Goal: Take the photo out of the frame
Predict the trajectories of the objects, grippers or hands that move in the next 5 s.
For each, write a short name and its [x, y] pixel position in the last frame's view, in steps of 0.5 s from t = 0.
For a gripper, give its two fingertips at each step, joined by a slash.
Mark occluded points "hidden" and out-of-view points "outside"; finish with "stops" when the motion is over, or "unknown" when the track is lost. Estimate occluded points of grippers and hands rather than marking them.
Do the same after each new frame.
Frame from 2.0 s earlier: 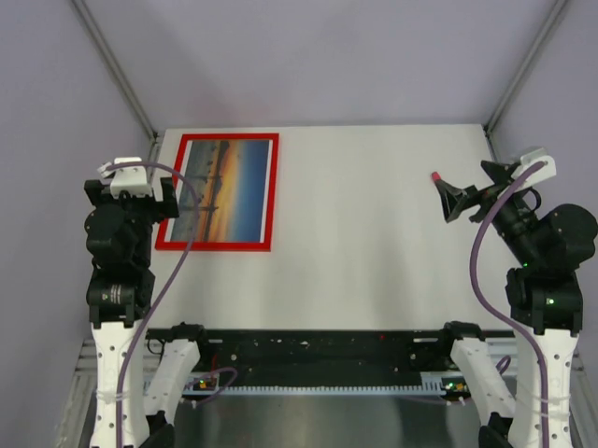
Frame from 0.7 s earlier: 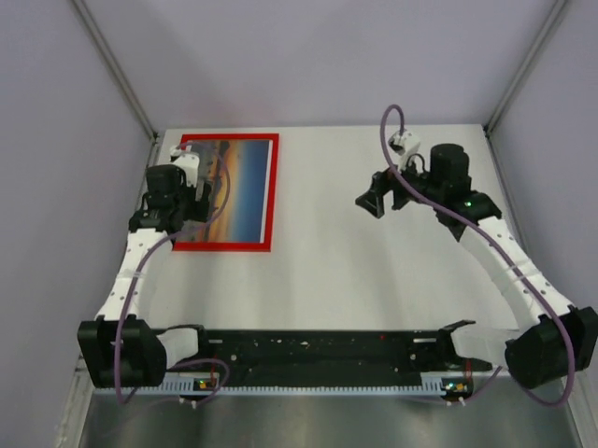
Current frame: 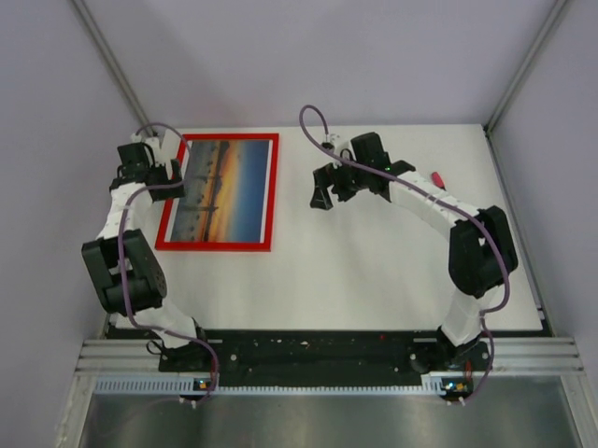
red picture frame with sunset photo: [222, 189] [222, 189] [222, 189] [222, 189] [222, 189] [222, 189] [225, 190] [243, 196] [278, 209] [287, 211] [296, 213]
robot's left gripper: [153, 196]/[182, 192] [153, 202]/[180, 195] [152, 205]/[179, 197] [154, 203]/[179, 196] [156, 207]/[175, 202] [157, 208]/[173, 204] [166, 208]/[172, 206] [185, 218]/[191, 217] [223, 222]/[229, 222] [230, 222]/[236, 222] [236, 219]/[241, 218]
robot's right gripper: [311, 204]/[331, 192] [306, 207]/[326, 197] [306, 207]/[325, 197] [306, 209]/[325, 199] [306, 209]/[325, 199] [306, 209]/[325, 199] [306, 209]/[325, 199] [306, 209]/[325, 199] [332, 213]/[353, 210] [341, 221]/[362, 222] [347, 220]/[355, 220]

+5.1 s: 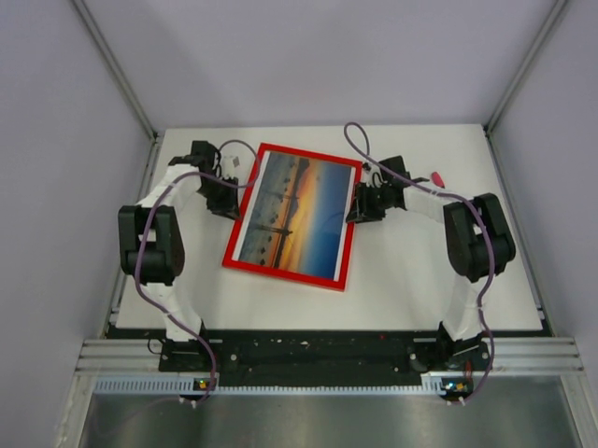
robot's right gripper: [347, 220]/[355, 221] [343, 220]/[354, 220] [348, 205]/[368, 200] [348, 214]/[368, 208] [346, 215]/[366, 210] [346, 220]/[366, 215] [345, 220]/[365, 216] [344, 234]/[360, 209] [317, 283]/[314, 251] [293, 297]/[287, 268] [274, 293]/[270, 269]

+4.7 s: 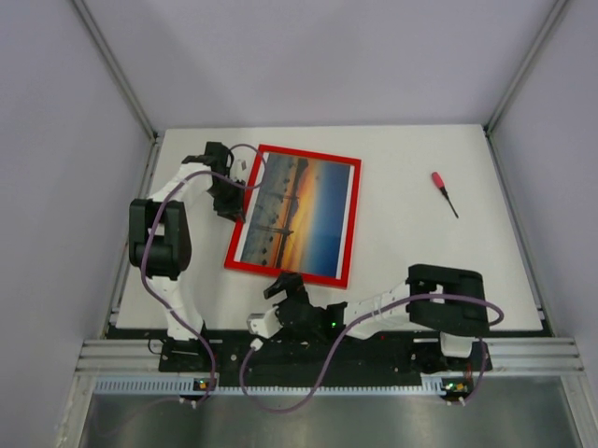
red picture frame with sunset photo: [298, 212] [298, 211] [298, 209] [299, 207] [300, 203] [302, 198] [308, 190] [320, 177] [333, 163] [349, 155] [359, 148]
robot's left gripper: [239, 221]/[244, 220] [239, 220]/[245, 220] [240, 219]/[245, 218] [240, 217]/[245, 217] [238, 211]/[248, 210] [222, 179]/[238, 177] [210, 178]/[226, 175] [212, 179]/[227, 176] stops
robot's right gripper: [286, 299]/[280, 272] [269, 289]/[267, 268] [267, 276]/[266, 263] [270, 265]/[270, 260] [280, 261]/[279, 258] [279, 251]/[279, 247] [288, 229]/[290, 225] [313, 199]/[317, 193] [321, 185]/[326, 180] [342, 159]/[348, 153] [368, 129]/[375, 124]

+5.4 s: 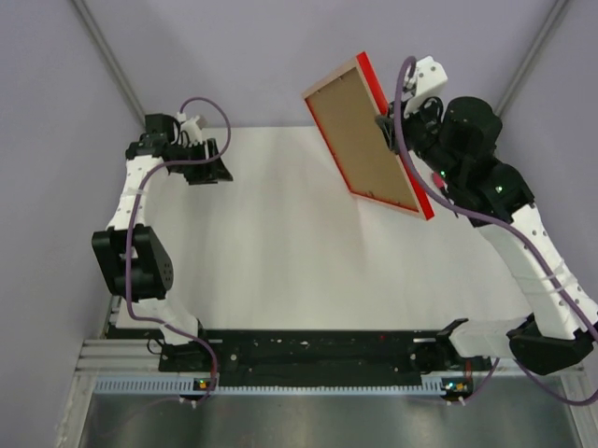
red picture frame with sunset photo: [366, 142] [364, 149] [351, 192] [340, 218] [334, 220] [328, 222] [323, 223] [318, 224] [315, 225] stops
robot's left gripper: [218, 181]/[232, 178] [221, 183]/[235, 180] [238, 193]/[249, 189] [244, 199]/[255, 195] [243, 214]/[255, 211] [244, 220]/[256, 217] [248, 215]/[253, 214] [243, 212]/[248, 211] [241, 211]/[245, 211] [235, 209]/[244, 208] [228, 203]/[253, 199]
robot's right gripper: [380, 115]/[387, 111] [410, 101]/[416, 101] [402, 146]/[406, 147] [399, 175]/[402, 177] [400, 180]/[404, 182] [396, 189]/[399, 191] [391, 195]/[394, 197] [383, 205]/[386, 207] [376, 197]/[389, 204] [386, 200]/[407, 204] [404, 176]/[428, 174]

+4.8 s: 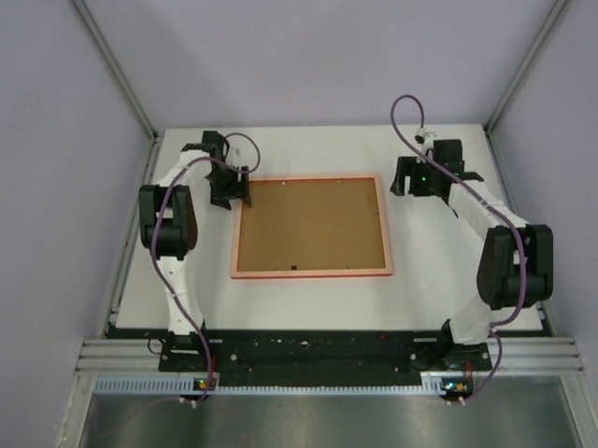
red-handled screwdriver: [444, 192] [444, 192] [444, 192] [442, 193] [437, 194] [420, 191] [383, 167] [366, 162] [357, 164] stops
robot's left gripper: [231, 209]/[250, 205] [220, 191]/[247, 190] [218, 201]/[245, 202] [220, 205]/[247, 207] [221, 205]/[247, 207] [234, 194]/[259, 198] [281, 171]/[302, 180] [314, 178]/[333, 184] [335, 177]/[350, 181] [348, 185]/[356, 187] [354, 185]/[354, 185]
robot's right gripper: [392, 189]/[415, 188] [426, 163]/[451, 157] [441, 162]/[460, 156] [435, 175]/[451, 169] [428, 186]/[432, 185] [415, 181]/[417, 181] [380, 143]/[382, 143] [361, 142]/[362, 142] [358, 147]/[360, 147] stops

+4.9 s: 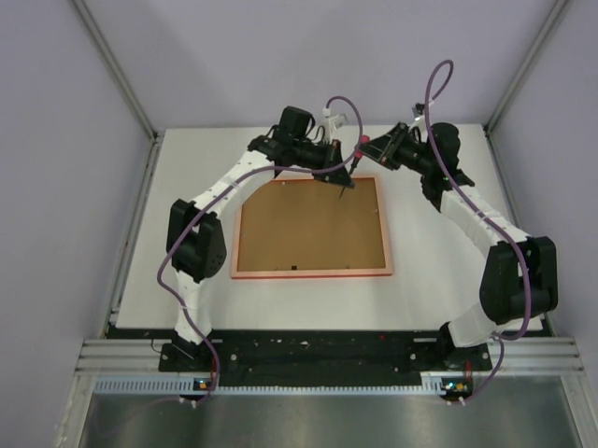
red-handled screwdriver: [353, 165] [353, 165] [356, 168] [360, 172] [365, 173] [372, 165] [380, 160] [379, 176] [379, 183] stops
robot's left gripper: [354, 185]/[354, 185] [354, 185]/[354, 185] [360, 189]/[360, 189] [361, 190]/[361, 190] [364, 193]/[364, 193] [345, 183]/[361, 188] [238, 164]/[264, 165] [221, 189]/[248, 193] [221, 197]/[242, 200] [226, 203]/[239, 205] [228, 205]/[243, 206]
robot's right gripper: [357, 147]/[359, 148] [353, 144]/[359, 149] [349, 149]/[355, 154] [348, 147]/[353, 153] [347, 147]/[349, 149] [355, 141]/[358, 143] [363, 145]/[367, 145] [365, 159]/[369, 159] [366, 167]/[370, 167] stops

